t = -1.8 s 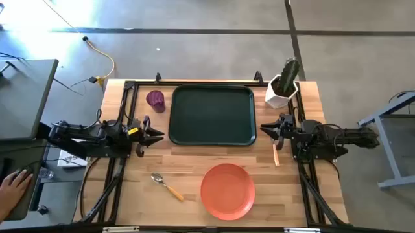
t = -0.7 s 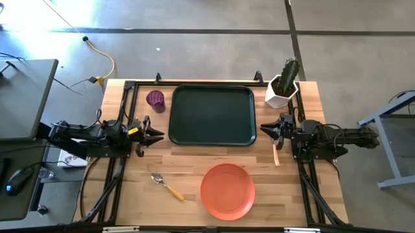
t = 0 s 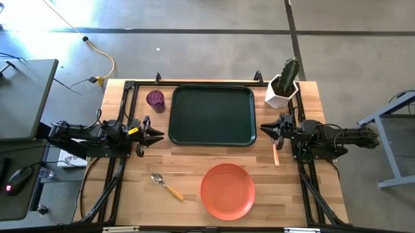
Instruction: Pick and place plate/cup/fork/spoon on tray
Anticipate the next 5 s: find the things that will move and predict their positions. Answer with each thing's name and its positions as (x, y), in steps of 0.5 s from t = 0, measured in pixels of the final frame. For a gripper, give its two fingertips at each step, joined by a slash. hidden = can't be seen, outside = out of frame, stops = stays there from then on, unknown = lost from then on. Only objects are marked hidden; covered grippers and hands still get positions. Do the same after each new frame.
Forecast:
robot's right gripper: (260, 128)/(261, 126) (260, 128)/(261, 126) (260, 128)/(261, 126) (260, 128)/(261, 125) (266, 119)/(266, 117) (286, 107)/(285, 104) (262, 115)/(263, 114) (248, 135)/(249, 133) (242, 153)/(244, 151) (241, 160)/(243, 157) (238, 163)/(242, 157)

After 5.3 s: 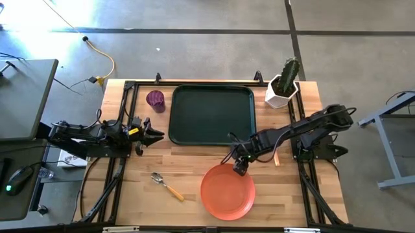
orange-red plate: (228, 192) (228, 192) (228, 192) (224, 192) (214, 192) (201, 172) (198, 141) (203, 126) (208, 115) stops
robot's right gripper: (237, 166)/(241, 159) (236, 170)/(239, 164) (237, 169)/(238, 166) (236, 169)/(236, 168) (228, 170)/(228, 170) (215, 151)/(215, 151) (216, 120)/(216, 120) (224, 94)/(224, 94) (227, 92)/(227, 92) (224, 102)/(224, 102) (226, 102)/(226, 102)

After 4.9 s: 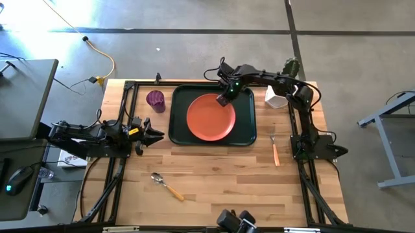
robot's left gripper: (164, 135)/(164, 138) (164, 135)/(164, 138) (164, 135)/(164, 138) (164, 135)/(164, 138) (164, 135)/(164, 138) (164, 135)/(164, 138) (164, 135)/(164, 138) (162, 129)/(162, 131) (157, 121)/(157, 124) (161, 116)/(162, 119) (162, 107)/(164, 110)
robot's right gripper: (226, 102)/(226, 102) (227, 102)/(227, 102) (227, 103)/(227, 103) (227, 105)/(227, 105) (227, 106)/(229, 104) (228, 106)/(232, 104) (227, 102)/(231, 100) (222, 97)/(225, 95) (213, 88)/(217, 85) (213, 89)/(217, 86) (211, 95)/(215, 91)

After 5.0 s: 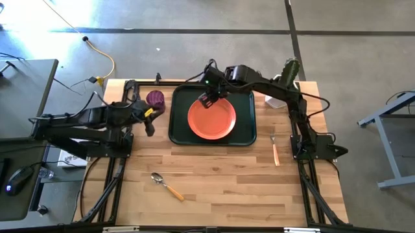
purple cup: (156, 102) (156, 102) (156, 102) (156, 102) (156, 102) (156, 102) (156, 102) (157, 100) (165, 94) (173, 88) (179, 87)
robot's left gripper: (162, 107)/(164, 110) (158, 98)/(160, 101) (156, 98)/(160, 102) (157, 100)/(161, 105) (154, 99)/(158, 104) (156, 103)/(160, 107) (157, 104)/(158, 106) (157, 105)/(157, 105) (159, 99)/(159, 99) (171, 92)/(171, 92) (180, 92)/(180, 92)
robot's right gripper: (211, 95)/(215, 91) (211, 95)/(215, 91) (214, 89)/(218, 86) (217, 83)/(221, 80) (217, 83)/(221, 80) (217, 83)/(221, 80) (217, 83)/(221, 80) (218, 83)/(222, 80) (220, 85)/(224, 82) (225, 74)/(229, 71) (228, 71)/(232, 68)

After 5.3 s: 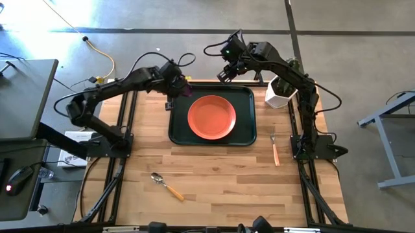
purple cup: (182, 89) (182, 93) (182, 96) stops
robot's left gripper: (181, 94)/(181, 94) (183, 99)/(183, 99) (182, 99)/(182, 99) (182, 100)/(182, 100) (182, 100)/(182, 101) (182, 100)/(182, 102) (183, 96)/(182, 101) (176, 103)/(177, 107) (170, 105)/(170, 109) (163, 107)/(164, 111) (162, 106)/(162, 110)
robot's right gripper: (228, 71)/(232, 68) (228, 71)/(232, 68) (228, 71)/(232, 68) (228, 71)/(232, 68) (228, 71)/(232, 68) (228, 71)/(232, 68) (228, 71)/(232, 68) (233, 80)/(237, 76) (227, 95)/(231, 92) (220, 115)/(225, 111) (229, 137)/(234, 134)

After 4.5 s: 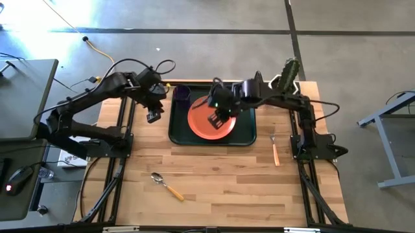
fork with orange handle: (274, 147) (274, 147) (274, 147) (274, 147) (274, 147) (274, 147) (274, 147) (272, 146) (264, 139) (258, 119) (253, 102)
robot's right gripper: (220, 115)/(225, 111) (229, 137)/(234, 134) (238, 144)/(243, 141) (259, 142)/(264, 140) (270, 143)/(276, 142) (271, 149)/(278, 149) (271, 152)/(276, 151) (272, 151)/(273, 151) (264, 144)/(265, 144) (256, 123)/(257, 123) (251, 101)/(252, 101)

